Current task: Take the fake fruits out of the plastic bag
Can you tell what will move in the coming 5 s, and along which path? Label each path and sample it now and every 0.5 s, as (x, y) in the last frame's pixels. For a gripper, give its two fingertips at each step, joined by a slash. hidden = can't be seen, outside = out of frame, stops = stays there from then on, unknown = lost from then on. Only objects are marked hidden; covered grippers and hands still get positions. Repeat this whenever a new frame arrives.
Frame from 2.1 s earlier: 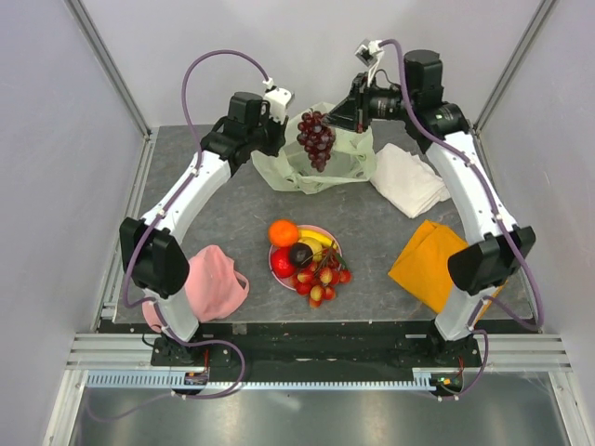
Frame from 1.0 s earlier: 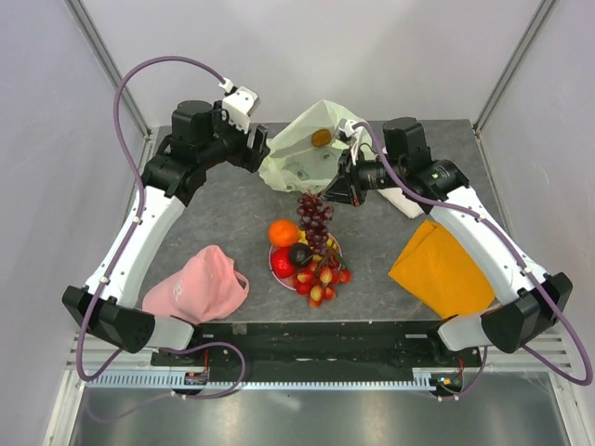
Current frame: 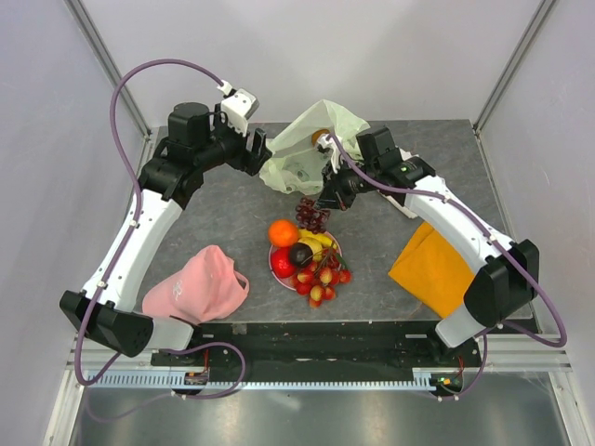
dark purple grape bunch: (312, 216) (305, 232) (303, 232) (301, 230) (296, 234) (277, 240) (263, 237) stops
orange: (284, 233) (284, 233) (284, 233) (280, 230) (267, 219) (245, 211) (227, 203) (248, 202) (254, 202) (254, 202) (252, 211)
dark round plum-like fruit: (300, 254) (299, 258) (299, 260) (297, 265) (291, 281) (257, 315) (235, 324) (240, 324) stops
robot's left gripper: (248, 137)/(271, 152) (247, 142)/(270, 158) (248, 143)/(271, 158) (250, 142)/(273, 157) (251, 142)/(273, 157) (247, 163)/(270, 174) (228, 184)/(250, 188) (221, 157)/(244, 163) (235, 181)/(255, 185) (238, 197)/(250, 197) (248, 201)/(248, 201)
robot's right gripper: (315, 206)/(315, 206) (308, 223)/(308, 223) (307, 224)/(307, 224) (300, 219)/(300, 219) (296, 225)/(296, 224) (296, 229)/(304, 217) (310, 213)/(322, 196) (314, 189)/(328, 175) (318, 185)/(333, 171) stops

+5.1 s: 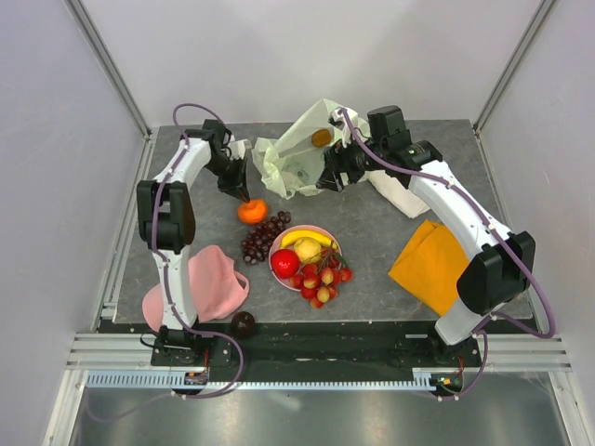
orange: (252, 212) (250, 212) (250, 212) (252, 200) (226, 179) (208, 183) hidden (215, 206) (214, 211) (219, 210) (234, 198)
robot's left gripper: (248, 200)/(248, 200) (227, 194)/(244, 187) (236, 212)/(248, 206) (245, 207)/(245, 207) (219, 180)/(219, 180) (201, 189)/(208, 196) (200, 189)/(225, 205) (202, 176)/(223, 192) (197, 199)/(219, 201) (210, 209)/(213, 209) (225, 182)/(225, 183)
robot's right gripper: (317, 184)/(332, 170) (310, 178)/(323, 163) (309, 182)/(322, 167) (310, 182)/(323, 167) (314, 178)/(329, 163) (313, 178)/(329, 162) (311, 180)/(327, 166) (314, 182)/(330, 167) (315, 180)/(332, 165) (314, 180)/(330, 166) (297, 167)/(309, 155)

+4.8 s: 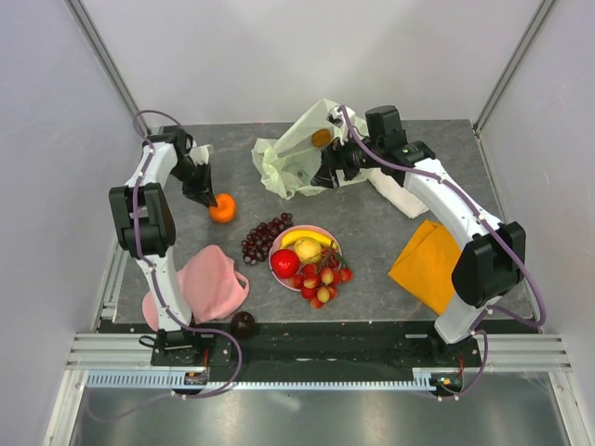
orange: (222, 208) (247, 188) (264, 170) (275, 163) (283, 164) (284, 182) (293, 221) (298, 239) (292, 234) stops
robot's left gripper: (215, 205)/(215, 205) (244, 179)/(244, 180) (248, 171)/(249, 171) (265, 167)/(265, 168) (274, 167)/(274, 167) (218, 131)/(239, 153) (162, 124)/(193, 134) (172, 148)/(201, 156) (174, 156)/(204, 163) (181, 156)/(209, 164) (183, 157)/(212, 165)
robot's right gripper: (312, 182)/(327, 167) (288, 146)/(294, 142) (287, 155)/(287, 162) (287, 156)/(285, 163) (285, 161)/(284, 167) (295, 157)/(295, 155) (302, 245)/(297, 221) (301, 250)/(296, 229) (293, 242)/(290, 222) stops

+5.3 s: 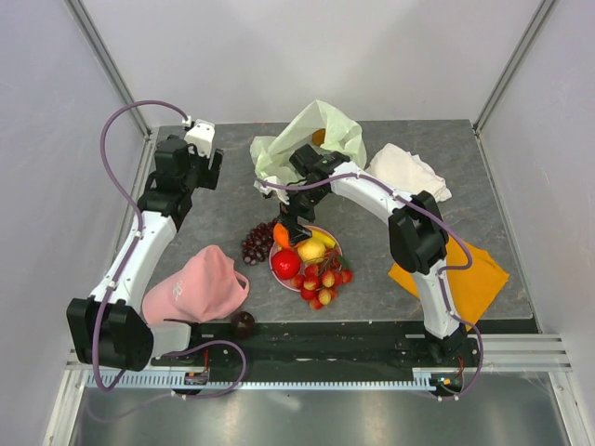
robot's left gripper: (185, 159)/(213, 167) (187, 159)/(215, 167) (193, 161)/(220, 168) (199, 169)/(224, 176) (221, 223)/(241, 230) (235, 231)/(253, 234) (245, 227)/(245, 227) (238, 204)/(250, 205) (241, 224)/(253, 224) (247, 234)/(255, 234) (252, 237)/(254, 237)
robot's right gripper: (290, 245)/(289, 223) (292, 242)/(290, 219) (301, 223)/(303, 195) (329, 239)/(339, 219) (321, 224)/(332, 204) (324, 228)/(336, 208) (324, 228)/(336, 208) (323, 226)/(335, 206) stops

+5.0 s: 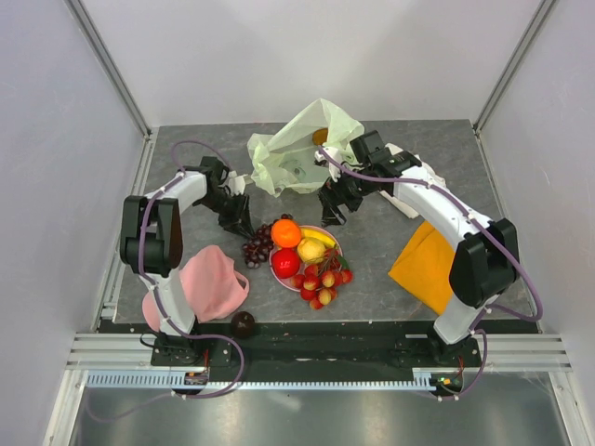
dark purple grape bunch: (265, 241) (265, 241) (265, 241) (266, 241) (264, 239) (270, 221) (285, 207) (301, 228) (317, 223) (315, 243) (313, 260)
orange: (286, 233) (287, 234) (287, 234) (287, 234) (287, 234) (277, 228) (259, 215) (246, 193) (265, 196) (267, 198) (269, 201)
robot's left gripper: (251, 237)/(254, 236) (249, 214)/(249, 214) (233, 239)/(252, 242) (240, 247)/(255, 251) (248, 251)/(248, 251) (246, 193)/(246, 193) (277, 186)/(277, 186) (300, 209)/(300, 209) (316, 215)/(316, 215) (300, 249)/(301, 252) (291, 242)/(297, 252)
robot's right gripper: (322, 224)/(335, 204) (324, 211)/(337, 189) (323, 205)/(337, 184) (327, 205)/(341, 182) (327, 207)/(341, 185) (329, 208)/(343, 185) (337, 213)/(352, 190) (342, 215)/(357, 192) (355, 225)/(372, 203) (354, 226)/(371, 207) (352, 227)/(368, 208)

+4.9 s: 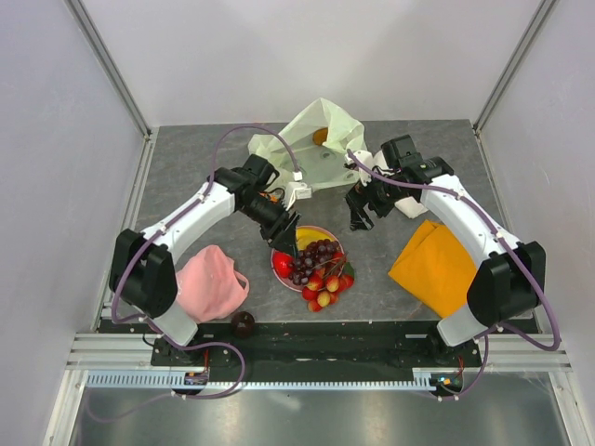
red and yellow lychee bunch: (326, 283) (326, 283) (326, 283) (326, 283) (326, 283) (326, 283) (326, 283) (329, 281) (338, 267) (351, 252) (328, 217)
pale green plastic bag: (310, 149) (297, 144) (282, 140) stops
robot's left gripper: (293, 246)/(298, 255) (255, 200)/(272, 210) (234, 210)/(253, 210) (224, 233)/(245, 234) (235, 225)/(253, 221) stops
robot's right gripper: (352, 227)/(368, 208) (350, 223)/(367, 205) (338, 225)/(350, 202) (309, 229)/(317, 203) (321, 251)/(327, 225) (339, 268)/(342, 240) (337, 268)/(339, 241) (338, 266)/(340, 246) (345, 250)/(344, 250) (360, 235)/(360, 235) (346, 189)/(346, 189)

